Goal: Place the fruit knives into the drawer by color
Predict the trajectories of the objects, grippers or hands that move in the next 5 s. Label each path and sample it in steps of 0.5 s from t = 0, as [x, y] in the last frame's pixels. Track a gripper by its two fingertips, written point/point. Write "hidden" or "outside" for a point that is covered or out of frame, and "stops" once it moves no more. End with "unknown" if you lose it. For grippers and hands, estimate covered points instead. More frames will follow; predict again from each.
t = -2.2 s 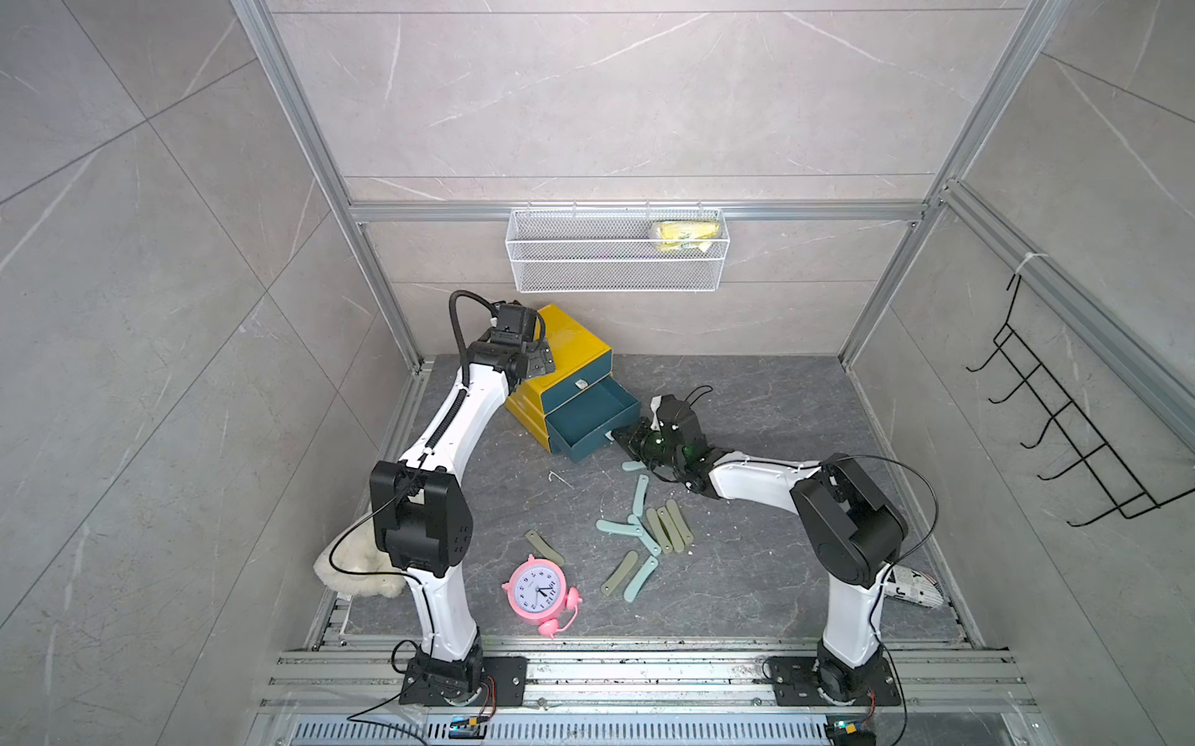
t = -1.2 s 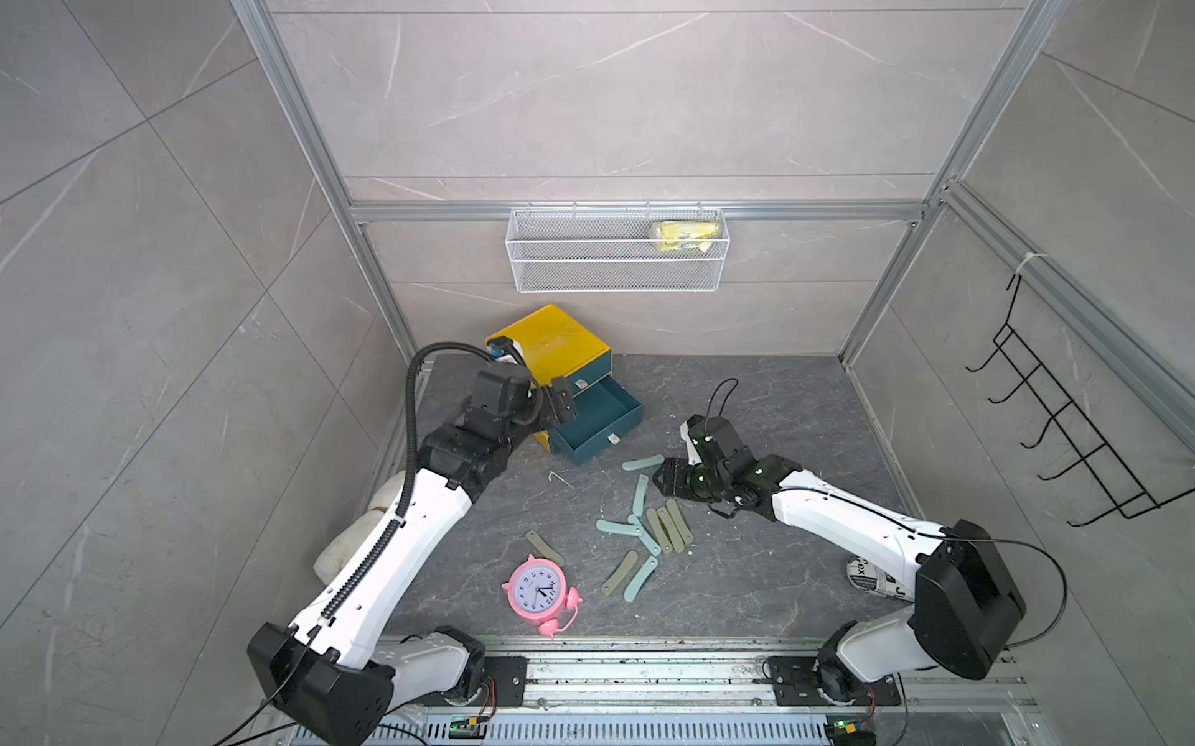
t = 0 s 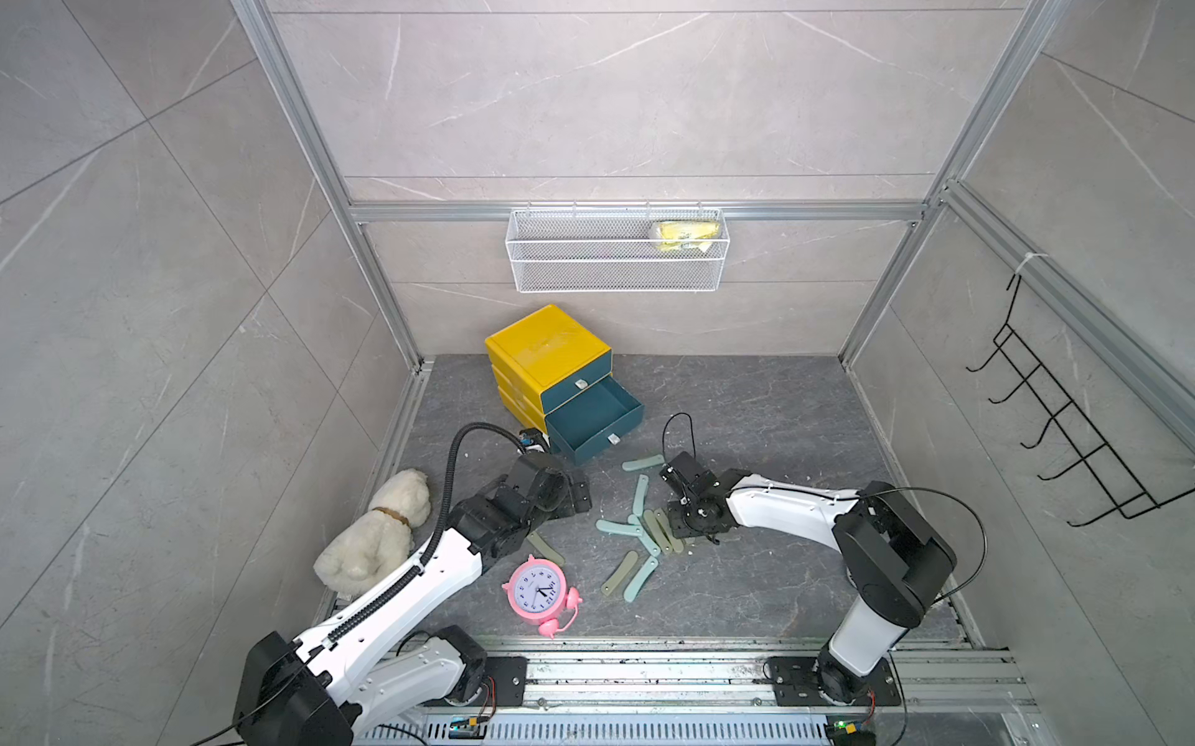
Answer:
olive green fruit knife: [680, 522] [682, 520] [684, 493] [654, 449] [603, 406] [599, 419] stops
robot's left gripper: [540, 490]/[587, 481] [540, 490]/[587, 481] [541, 492]/[588, 483] [540, 493]/[587, 484] [538, 494]/[585, 485] [537, 496]/[585, 487] [562, 499]/[609, 498] [593, 553]/[630, 564] [594, 572]/[621, 584] [598, 576]/[624, 587] [607, 578]/[621, 584]
robot's right gripper: [676, 526]/[695, 523] [681, 519]/[693, 518] [690, 505]/[701, 505] [621, 412]/[631, 412] [594, 404]/[603, 404] [589, 404]/[611, 405] [638, 413]/[662, 415] [698, 456]/[722, 461] [708, 458]/[731, 464] stops

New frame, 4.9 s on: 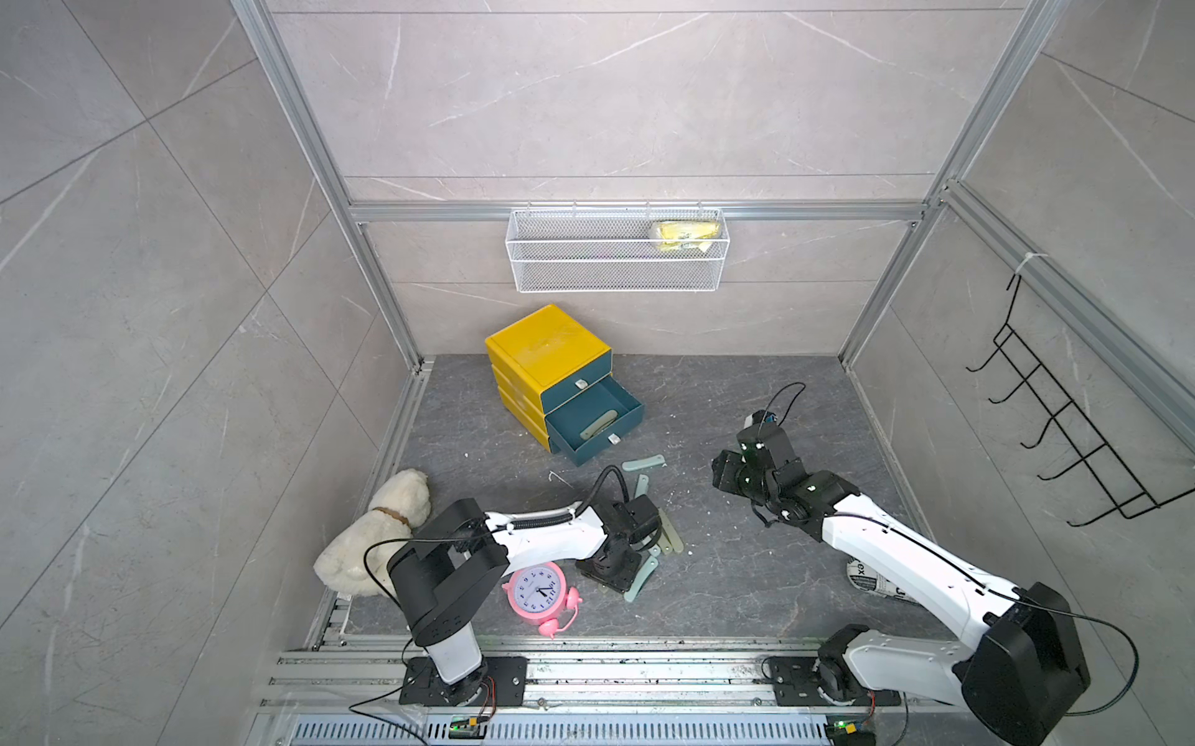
olive green fruit knife: [618, 573] hidden hidden [609, 461] hidden hidden hidden [579, 420] stops
robot's left gripper: [603, 577]/[622, 585] [612, 572]/[623, 578] [610, 527]/[621, 531] [592, 437]/[603, 439] [585, 412]/[596, 415] [575, 404]/[610, 412] [577, 435]/[627, 446] [553, 482]/[603, 487] stops
robot's right gripper: [713, 463]/[737, 470] [714, 463]/[738, 470] [713, 463]/[737, 470] [712, 463]/[736, 470] [711, 463]/[735, 470] [696, 476]/[718, 480] [669, 527]/[691, 524] [666, 530]/[684, 526] [666, 529]/[681, 525] [666, 525]/[679, 522] [677, 512]/[684, 511]

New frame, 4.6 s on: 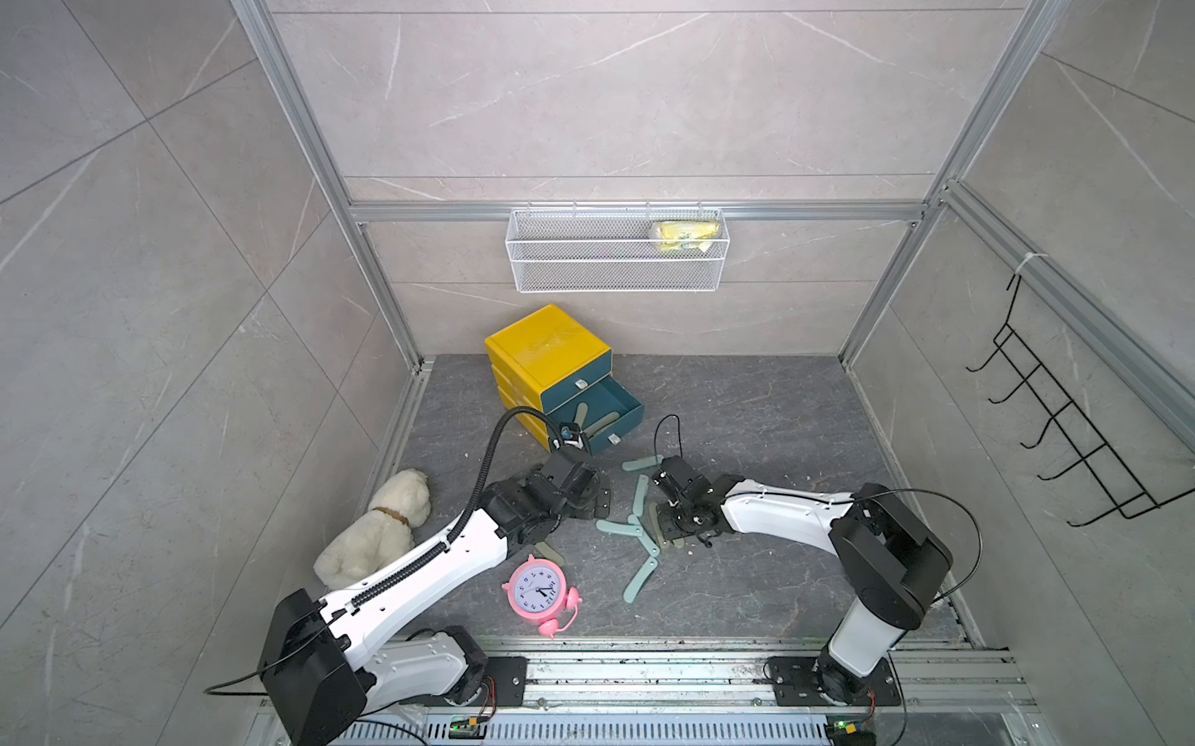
olive green fruit knife: [670, 526] [672, 524] [674, 522] [673, 522] [673, 519] [678, 512] [687, 493] [642, 441] [605, 401] stops
robot's right gripper: [668, 524]/[677, 522] [682, 506]/[688, 505] [670, 516]/[693, 511] [675, 543]/[698, 536] [669, 526]/[683, 522] [679, 517]/[688, 516] [695, 501]/[704, 501] [638, 430]/[646, 429] [604, 404]/[612, 405] [602, 397]/[623, 402] [638, 418]/[664, 423]

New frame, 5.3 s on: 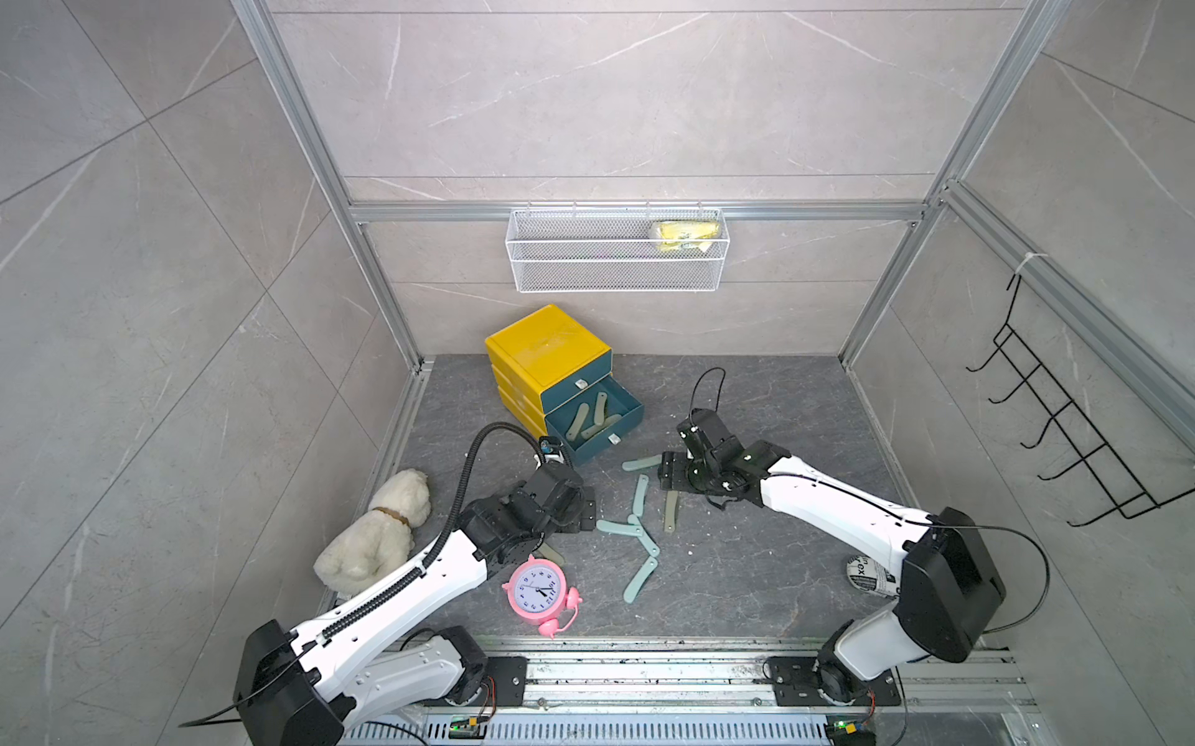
olive green fruit knife: [670, 511] [670, 511] [671, 511] [677, 510] [680, 502] [669, 471] [624, 413] [603, 398] stops
robot's left gripper: [539, 497]/[589, 497] [537, 501]/[587, 502] [536, 503]/[586, 504] [536, 503]/[586, 504] [536, 504]/[586, 505] [533, 504]/[584, 505] [529, 508]/[579, 508] [529, 511]/[580, 510] [561, 535]/[608, 535] [593, 596]/[639, 598] [539, 605]/[590, 602]
robot's right gripper: [659, 473]/[693, 477] [660, 508]/[691, 507] [662, 510]/[685, 508] [670, 509]/[683, 508] [675, 504]/[687, 503] [668, 471]/[680, 470] [610, 391]/[621, 390] [591, 397]/[613, 397] [612, 405]/[640, 406] [658, 409]/[685, 414] [663, 410]/[689, 416]

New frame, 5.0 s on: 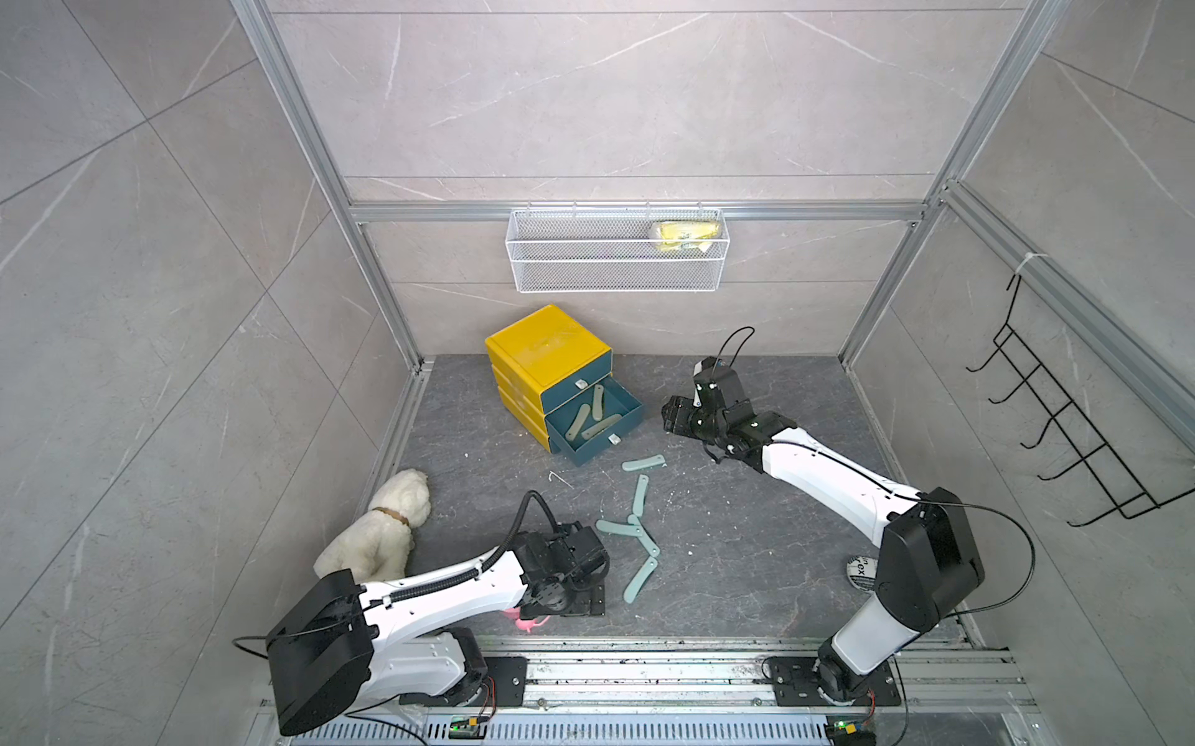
olive green fruit knife: hidden hidden hidden [545, 548] [545, 546] [545, 545] hidden hidden hidden hidden [578, 412]
pink alarm clock: [523, 591] [495, 574] stops
robot's left gripper: [545, 606]/[596, 603] [523, 562]/[572, 553] [536, 555]/[579, 543] [540, 558]/[575, 544] [541, 559]/[563, 550] [549, 550]/[558, 547] [583, 489]/[594, 489] [583, 413]/[593, 413] [580, 409]/[597, 411] [539, 369]/[589, 362] [494, 380]/[538, 364]
robot's right gripper: [663, 410]/[689, 416] [667, 411]/[693, 417] [679, 411]/[704, 419] [688, 410]/[712, 420] [692, 410]/[716, 420] [693, 409]/[717, 420] [694, 409]/[718, 419] [694, 409]/[718, 419] [680, 426]/[703, 437] [648, 437]/[669, 450] [633, 435]/[653, 451]

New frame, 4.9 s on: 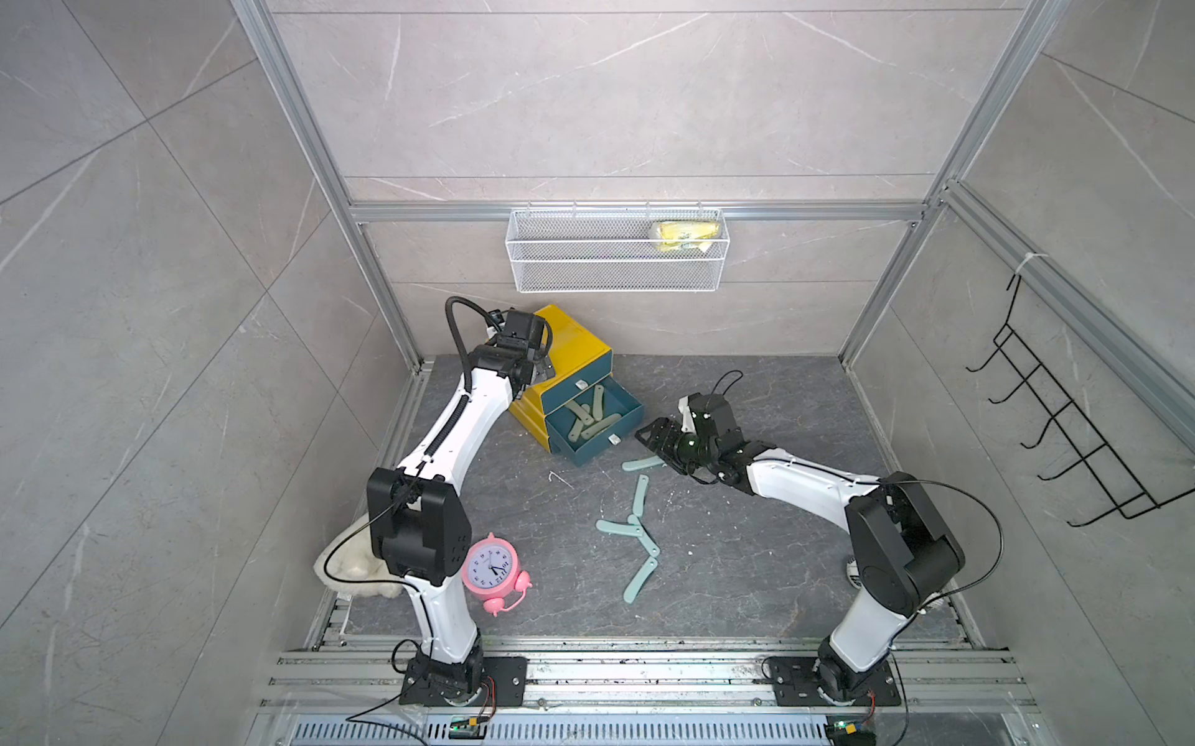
teal drawer: [594, 420] [592, 418] [571, 397] stops
teal drawer: hidden hidden [566, 412] [566, 412] [566, 412] [566, 412] [566, 412] [579, 425] [596, 442] stops
robot's right gripper: [636, 435]/[656, 451] [613, 427]/[632, 445] [593, 404]/[609, 424] [585, 402]/[601, 423] [592, 426]/[603, 441] [586, 425]/[592, 435] [583, 425]/[586, 430] [596, 441]/[596, 442] [612, 461]/[612, 462] [608, 455]/[620, 469] [630, 457]/[648, 468]

